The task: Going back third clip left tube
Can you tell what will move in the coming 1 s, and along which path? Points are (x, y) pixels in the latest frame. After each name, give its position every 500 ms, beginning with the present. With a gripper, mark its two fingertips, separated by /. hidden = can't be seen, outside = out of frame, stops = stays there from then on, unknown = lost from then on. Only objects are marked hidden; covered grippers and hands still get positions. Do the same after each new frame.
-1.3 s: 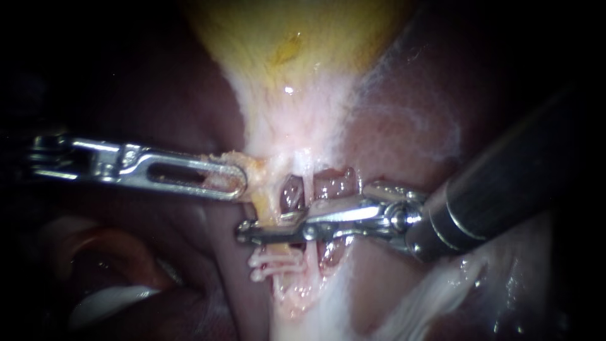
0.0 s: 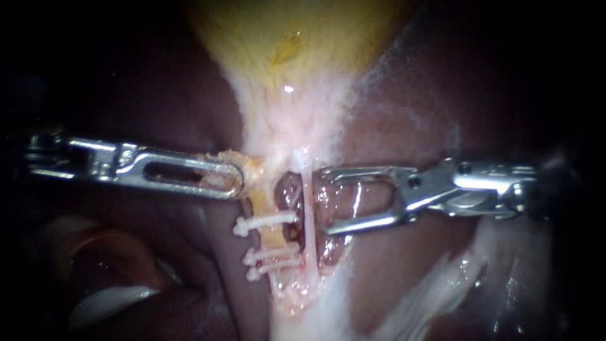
white surgical clip: (264, 223) (268, 221) (278, 219)
yellowish duct tube: (268, 221) (271, 220) (280, 218)
left gripper: (243, 178)/(241, 184) (248, 177)/(246, 183) (268, 176)/(265, 181)
right gripper: (321, 173)/(324, 230) (368, 164)/(371, 223) (375, 163)/(379, 222)

